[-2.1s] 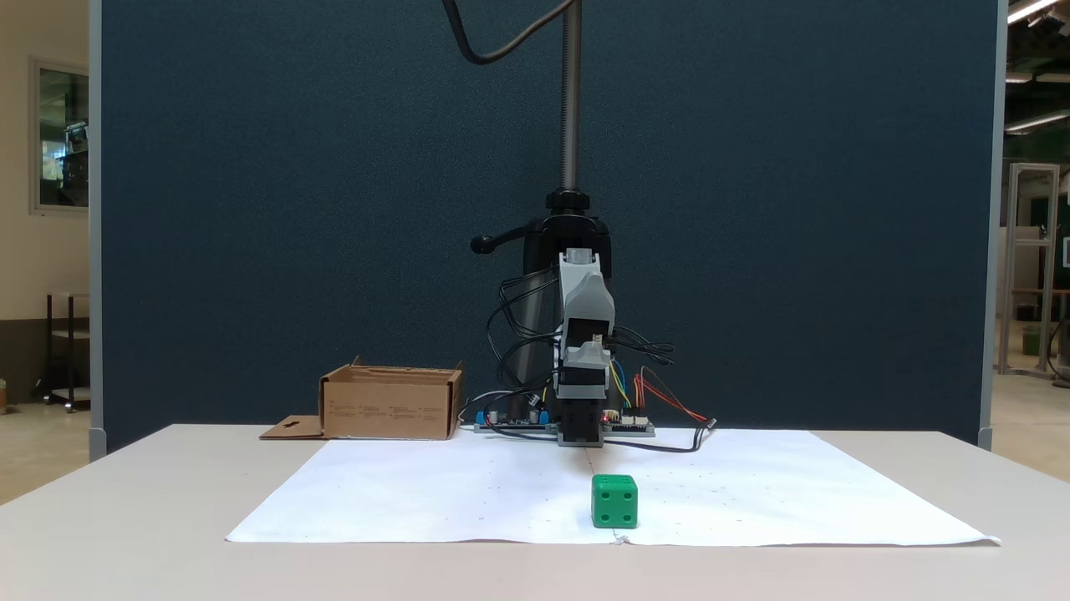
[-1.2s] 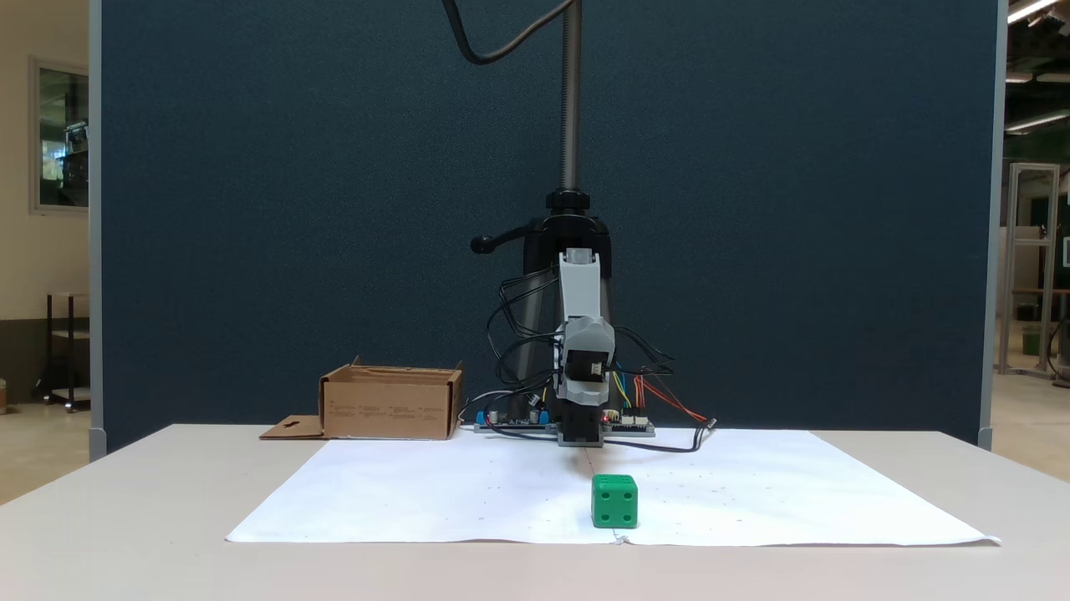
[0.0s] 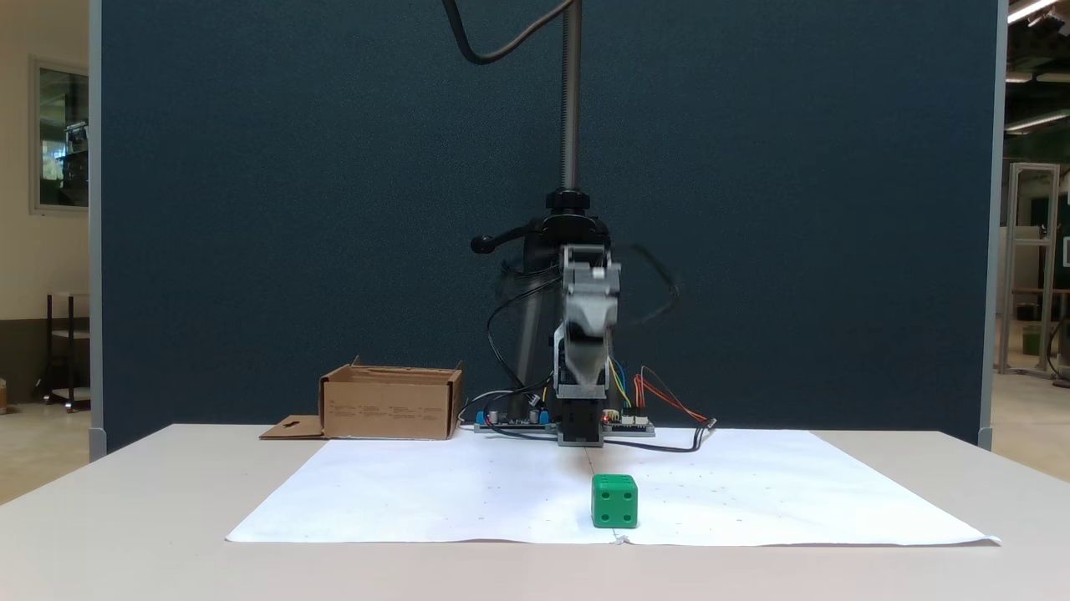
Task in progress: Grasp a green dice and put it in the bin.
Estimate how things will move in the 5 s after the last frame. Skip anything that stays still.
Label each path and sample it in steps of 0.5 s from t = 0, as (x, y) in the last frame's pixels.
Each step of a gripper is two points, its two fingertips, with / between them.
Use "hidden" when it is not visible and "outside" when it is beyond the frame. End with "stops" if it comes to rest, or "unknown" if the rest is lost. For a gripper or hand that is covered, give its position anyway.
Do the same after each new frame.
robot gripper: (588, 374)/(587, 382) (597, 277)/(592, 316) (609, 290)/(603, 318) (626, 321)/(619, 338) (635, 362)/(626, 369) (631, 392)/(623, 392) (622, 416)/(616, 412) (619, 432)/(614, 427) (614, 445)/(610, 437) (614, 462)/(610, 454) (615, 467)/(611, 459)

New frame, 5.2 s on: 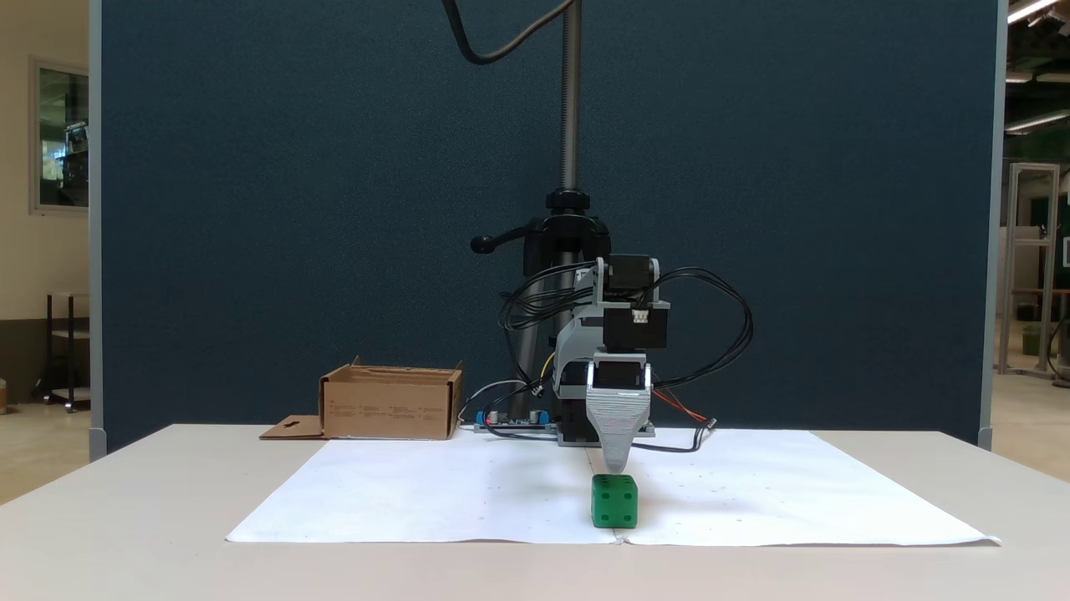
green dice: (615, 501) (615, 501) (615, 501) (615, 501) (615, 501) (598, 454) (577, 396) (556, 337) (506, 333) (449, 343) (391, 352)
robot gripper: (615, 469)/(612, 461) (618, 477)/(613, 468) (620, 491)/(615, 480) (620, 528)/(615, 512) (607, 536)/(605, 519) (585, 483)/(586, 470) (561, 417)/(566, 409) (538, 350)/(546, 348) (486, 343)/(504, 343) (427, 351)/(457, 353) (368, 359)/(410, 362)

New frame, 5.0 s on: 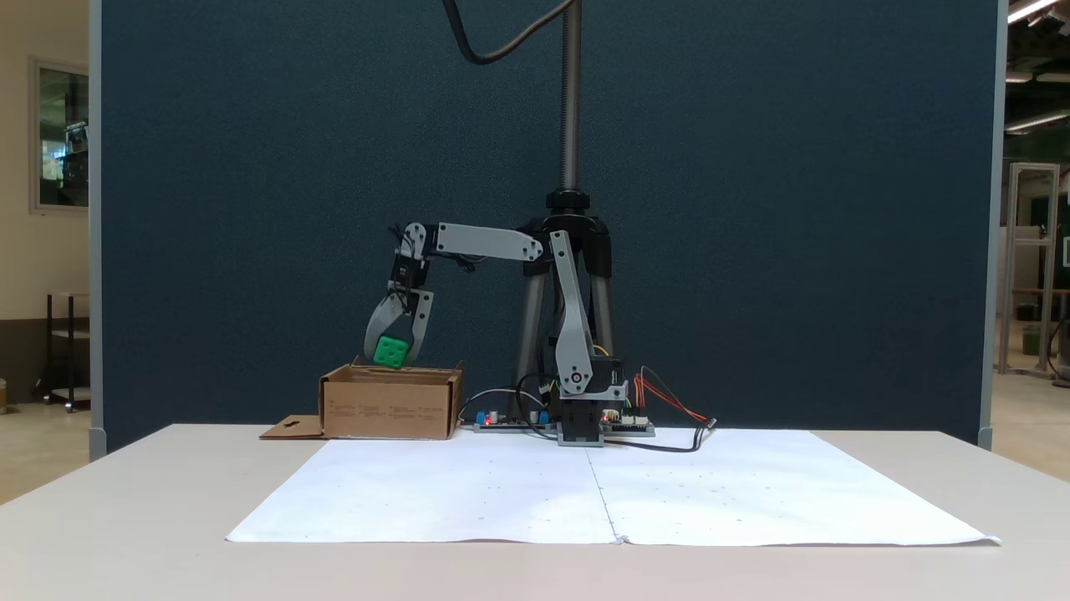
robot gripper: (368, 359)/(410, 362) (357, 362)/(411, 369) (349, 332)/(405, 354) (416, 287)/(461, 326) (528, 358)/(538, 391) (614, 386)/(598, 425) (596, 307)/(586, 376) (584, 323)/(577, 379) (595, 313)/(589, 339) (597, 286)/(594, 302) (597, 285)/(594, 300)

